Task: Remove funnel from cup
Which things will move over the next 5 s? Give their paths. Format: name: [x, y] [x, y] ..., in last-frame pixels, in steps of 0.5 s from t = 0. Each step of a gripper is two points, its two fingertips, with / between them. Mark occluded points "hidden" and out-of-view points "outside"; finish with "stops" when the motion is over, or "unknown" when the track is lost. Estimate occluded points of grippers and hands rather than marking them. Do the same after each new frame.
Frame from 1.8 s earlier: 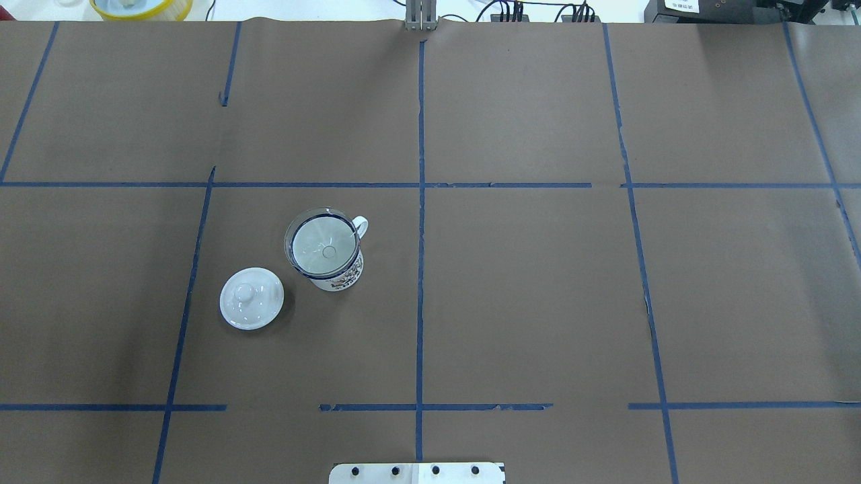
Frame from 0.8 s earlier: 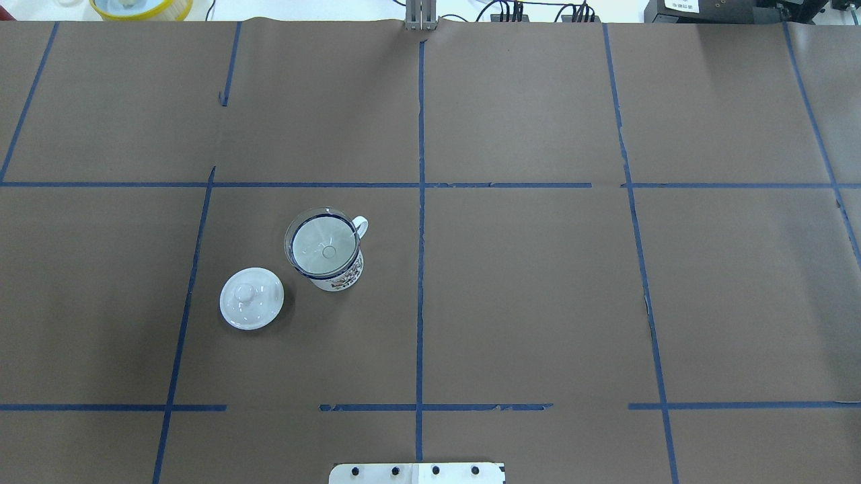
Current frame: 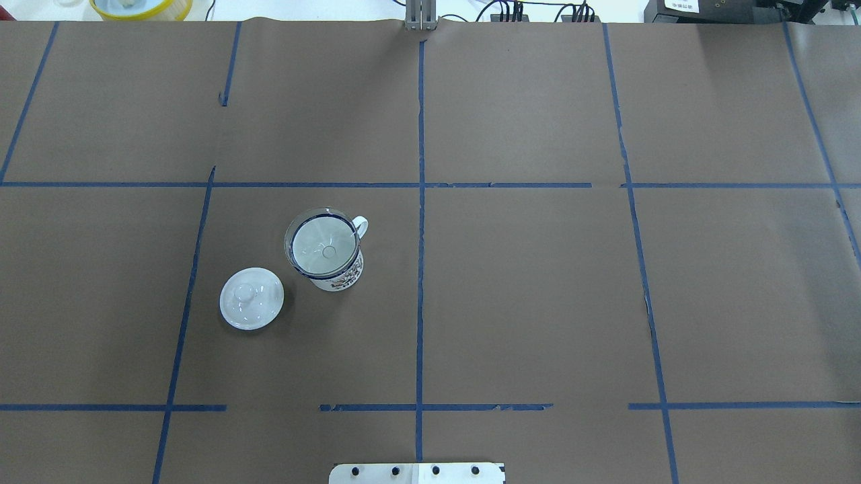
clear glass funnel: [323, 243] [323, 243] [323, 243] [323, 243] [323, 243] [323, 243] [323, 243] [321, 241] [320, 240] [298, 189] [273, 130]
robot's left gripper: outside [94, 92]/[144, 83] [267, 173]/[321, 153] [316, 230]/[369, 209] [318, 235]/[370, 218] [327, 233]/[379, 219] [332, 231]/[381, 219] [344, 230]/[371, 224] [352, 229]/[354, 229] [333, 208]/[336, 207] [309, 104]/[311, 102]

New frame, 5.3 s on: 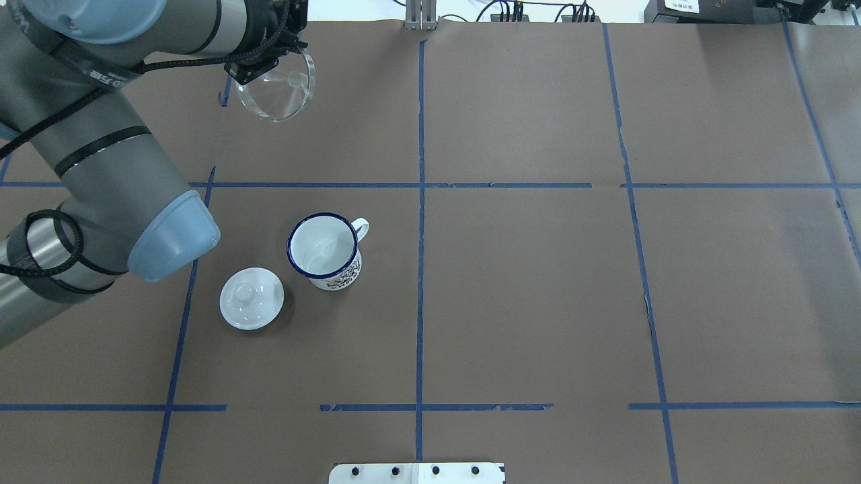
clear glass funnel: [276, 85] [265, 68] [259, 92] [262, 101] stops
robot's left gripper: [297, 45]/[299, 43] [269, 25]/[269, 23] [255, 61]/[255, 59] [263, 77]/[263, 74] [267, 77]/[270, 56] [246, 91]/[279, 52] [188, 167]/[242, 152] [192, 267]/[249, 260] [205, 299]/[261, 296] [209, 304]/[264, 301] [220, 302]/[272, 300]

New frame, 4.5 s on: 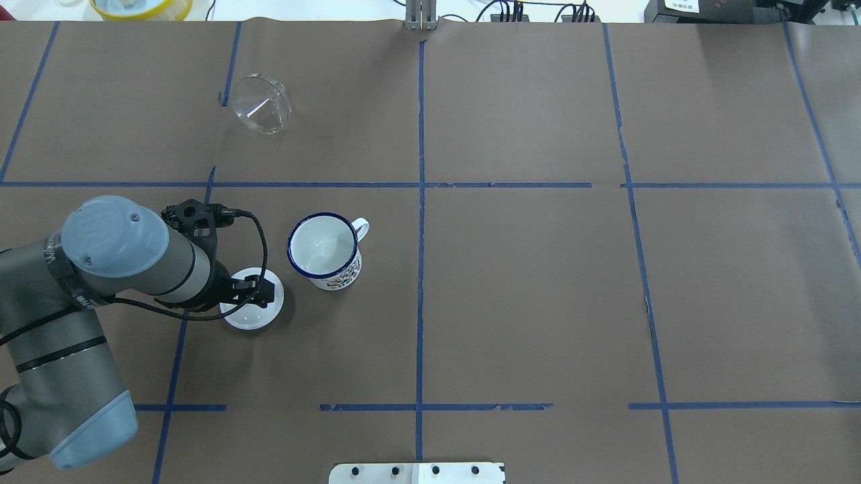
white lid with knob: [252, 298] [252, 298] [252, 298] [252, 298] [252, 299] [251, 299] [251, 299] [249, 298] [237, 277] [251, 227] [273, 231]
robot's left gripper: [210, 304]/[264, 301] [220, 302]/[272, 300] [223, 294]/[270, 292] [225, 291]/[270, 289] [227, 288]/[271, 286] [227, 287]/[271, 284] [235, 287]/[260, 285] [238, 286]/[256, 285] [227, 271]/[247, 269] [233, 211]/[254, 208] [284, 205]/[305, 201]

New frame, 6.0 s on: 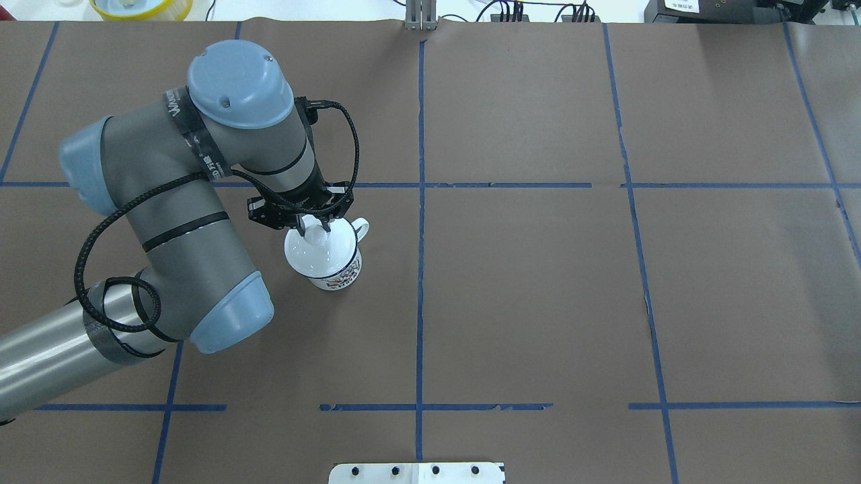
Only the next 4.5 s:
robot's left gripper: [305, 230]/[326, 226] [307, 235]/[327, 232] [309, 234]/[329, 231] [308, 231]/[327, 227] [278, 204]/[332, 195] [177, 123]/[239, 125] outside outside outside outside

